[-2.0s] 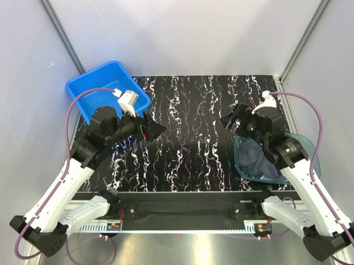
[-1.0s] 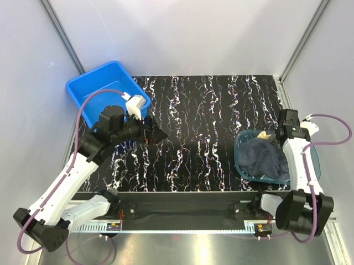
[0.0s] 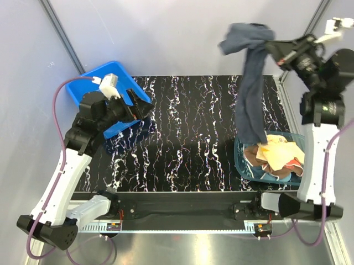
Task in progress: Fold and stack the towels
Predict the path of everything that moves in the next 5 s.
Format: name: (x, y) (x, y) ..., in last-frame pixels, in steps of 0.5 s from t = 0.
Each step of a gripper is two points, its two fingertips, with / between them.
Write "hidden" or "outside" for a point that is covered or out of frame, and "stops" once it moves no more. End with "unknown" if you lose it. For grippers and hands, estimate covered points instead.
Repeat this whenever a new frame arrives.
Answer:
dark grey-blue towel: (250, 83) (201, 139) (194, 153) (194, 153) (190, 153) (182, 153) (180, 155) (180, 156) (180, 156) (179, 151) (178, 152)
robot's left gripper: (138, 108)/(153, 105) (131, 119)/(148, 115) (149, 131)/(164, 130) (181, 140)/(194, 143) (191, 142)/(194, 143) (168, 143)/(168, 143) (170, 164)/(171, 164) (171, 165)/(172, 165) (171, 164)/(172, 164) (165, 158)/(165, 158) (169, 158)/(176, 158)
robot's right gripper: (264, 43)/(264, 43) (186, 147)/(186, 147) (192, 146)/(200, 146) (220, 119)/(228, 122) (219, 120)/(228, 123) (212, 126)/(218, 128) (203, 129)/(207, 131) (205, 129)/(210, 133) (205, 131)/(207, 133) (196, 105)/(196, 105) (204, 124)/(204, 124)

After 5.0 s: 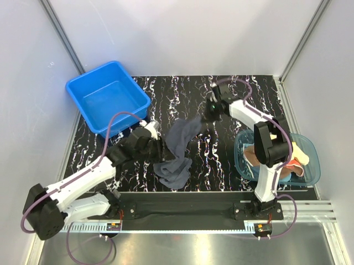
dark grey-blue towel: (178, 152) (178, 154) (178, 154) (178, 154) (178, 152) (181, 138) (184, 135) (190, 119) (198, 119) (200, 128) (189, 116)
robot's left gripper: (169, 158)/(175, 157) (169, 117)/(179, 117) (179, 125)/(186, 127) (182, 124)/(188, 126) (187, 125)/(187, 125) (179, 105)/(179, 105) (173, 91)/(173, 91) (166, 83)/(166, 83) (146, 80)/(146, 80) (151, 80)/(151, 80) (163, 52)/(163, 52)
robot's right gripper: (202, 121)/(202, 121) (209, 128)/(211, 129) (208, 128)/(211, 129) (208, 125)/(212, 127) (208, 128)/(209, 128) (218, 102)/(218, 102) (219, 99)/(219, 99) (229, 77)/(229, 77) (267, 86)/(267, 86) (276, 89)/(276, 89) (228, 48)/(228, 48)

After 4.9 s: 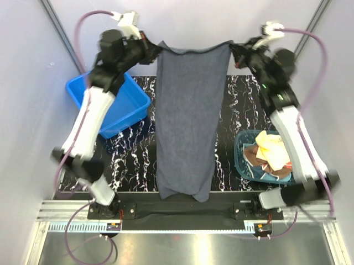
dark grey-blue towel: (189, 117) (193, 109) (196, 123) (199, 137) (196, 125) (193, 110) (195, 107) (198, 104) (205, 123) (195, 124) (189, 123)
robot's left gripper: (161, 48)/(161, 48) (167, 64)/(167, 64) (147, 70)/(147, 70) (153, 80)/(153, 80) (169, 56)/(169, 56) (169, 61)/(169, 61) (167, 66)/(167, 66) (147, 65)/(147, 65) (160, 57)/(160, 57) (166, 49)/(166, 49) (167, 61)/(167, 61)
robot's right gripper: (232, 44)/(232, 44) (227, 58)/(227, 58) (259, 72)/(259, 72) (268, 85)/(268, 85) (237, 51)/(237, 51) (221, 57)/(221, 57) (222, 59)/(222, 59) (263, 71)/(263, 71) (277, 63)/(277, 63) (232, 51)/(232, 51) (221, 63)/(221, 63)

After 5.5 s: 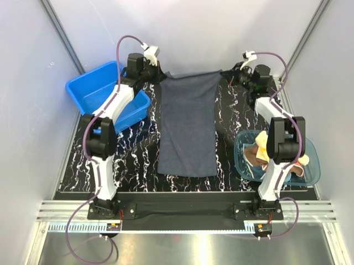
dark grey-blue towel: (188, 126) (188, 134) (188, 141) (188, 145) stops
robot's left gripper: (165, 76)/(165, 76) (160, 96)/(160, 96) (163, 132)/(163, 132) (156, 154)/(160, 155) (165, 133)/(174, 133) (143, 127)/(152, 124) (137, 122)/(146, 120) (136, 124)/(146, 122) (135, 124)/(145, 122) (134, 125)/(144, 122) (151, 151)/(159, 149)
robot's right gripper: (222, 73)/(222, 73) (221, 95)/(221, 95) (223, 128)/(223, 128) (221, 157)/(223, 158) (216, 141)/(221, 143) (180, 131)/(184, 130) (174, 138)/(177, 137) (173, 141)/(176, 140) (172, 148)/(172, 148) (169, 171)/(172, 170) (191, 154)/(197, 154)

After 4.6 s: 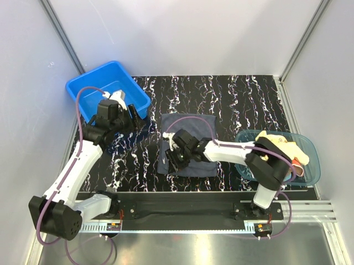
robot's left gripper: (134, 126)/(144, 123) (154, 154)/(163, 153) (160, 161)/(169, 160) (162, 163)/(165, 163) (163, 163)/(163, 163) (163, 163)/(163, 163) (161, 162)/(161, 162) (156, 164)/(156, 164) (155, 169)/(156, 168) (157, 120)/(168, 120) (159, 111)/(167, 113)
robot's right gripper: (169, 172)/(172, 170) (201, 158)/(207, 159) (217, 162)/(222, 163) (216, 167)/(219, 168) (216, 167)/(218, 168) (216, 167)/(216, 167) (218, 165)/(218, 165) (223, 171)/(223, 171) (218, 172)/(218, 172) (212, 121)/(223, 124) (214, 112)/(219, 113)

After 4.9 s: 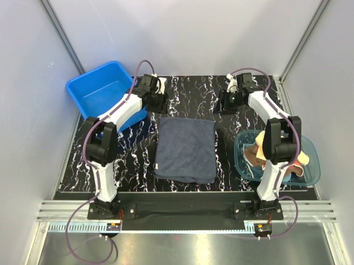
dark grey-blue towel: (186, 150) (186, 150) (186, 150) (186, 150) (186, 148) (189, 132) (192, 105) (196, 101) (197, 135) (194, 131) (193, 129)
robot's left gripper: (158, 111)/(167, 113) (161, 115)/(168, 117) (159, 114)/(166, 116) (159, 115)/(165, 118) (161, 117)/(164, 119) (163, 115)/(163, 115) (159, 77)/(159, 77) (157, 80)/(157, 80) (161, 101)/(161, 101) (164, 96)/(168, 98) (159, 105)/(169, 108)
robot's right gripper: (213, 113)/(219, 114) (213, 120)/(218, 120) (214, 122)/(217, 122) (213, 122)/(216, 123) (214, 124)/(214, 124) (216, 118)/(216, 118) (230, 76)/(230, 76) (237, 79)/(237, 79) (231, 97)/(231, 97) (215, 95)/(216, 95) (220, 97)/(226, 97)

